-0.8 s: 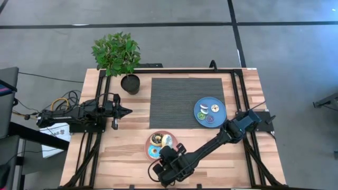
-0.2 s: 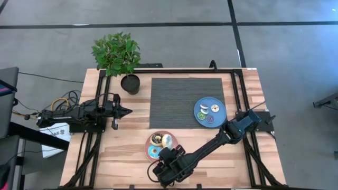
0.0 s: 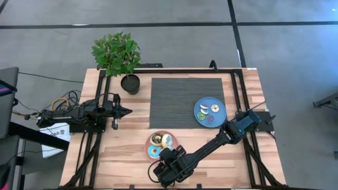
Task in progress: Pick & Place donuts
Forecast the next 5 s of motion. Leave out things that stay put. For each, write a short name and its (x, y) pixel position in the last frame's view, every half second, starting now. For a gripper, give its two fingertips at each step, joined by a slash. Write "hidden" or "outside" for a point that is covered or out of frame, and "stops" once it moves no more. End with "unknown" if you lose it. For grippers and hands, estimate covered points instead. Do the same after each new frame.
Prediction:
robot's right gripper: (161, 161)/(167, 154) (162, 162)/(167, 156) (162, 162)/(167, 156) (166, 163)/(168, 157) (183, 163)/(183, 163) (199, 154)/(199, 154) (207, 132)/(207, 132) (213, 117)/(213, 117) (212, 118)/(212, 118) (211, 114)/(211, 114) (211, 114)/(211, 114)

